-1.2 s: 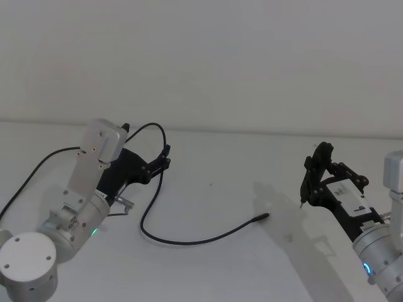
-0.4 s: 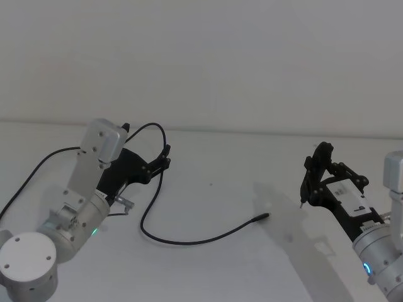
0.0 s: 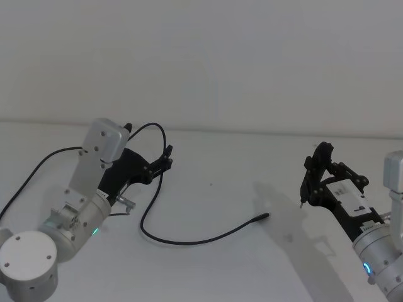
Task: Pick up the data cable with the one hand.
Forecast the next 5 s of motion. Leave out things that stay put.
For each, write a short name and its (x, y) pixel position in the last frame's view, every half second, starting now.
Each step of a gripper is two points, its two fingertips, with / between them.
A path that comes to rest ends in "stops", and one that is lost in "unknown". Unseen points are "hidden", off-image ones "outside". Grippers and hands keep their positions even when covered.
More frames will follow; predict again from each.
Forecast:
robot's left gripper: (129, 126)/(168, 148) (151, 128)/(186, 157) (174, 141)/(200, 178) (188, 167)/(202, 213) (191, 190)/(197, 238) (194, 199)/(201, 247) (200, 206)/(208, 251) (205, 205)/(213, 249) (207, 207)/(216, 250) (210, 210)/(217, 247) (210, 219)/(214, 237)

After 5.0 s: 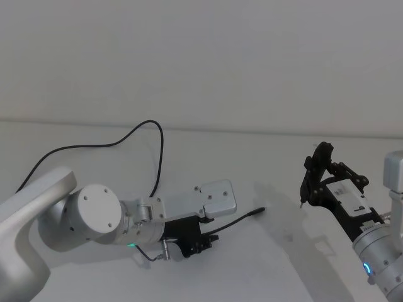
black data cable: (158, 178) (156, 175) (156, 173) (157, 172) (157, 171) (157, 169) stops
black electric screwdriver: (315, 171) (315, 171) (315, 159) (314, 147) (307, 146) (298, 149) (291, 152) stops
robot's left gripper: (210, 219)/(214, 237) (210, 226)/(211, 229) (210, 225)/(211, 228) (211, 217)/(211, 220) (211, 209)/(212, 213) stops
robot's right gripper: (309, 157)/(321, 154) (309, 157)/(321, 154) (310, 153)/(322, 150) (309, 131)/(321, 128) (302, 124)/(314, 122) (294, 132)/(305, 130) (283, 136)/(295, 133) stops

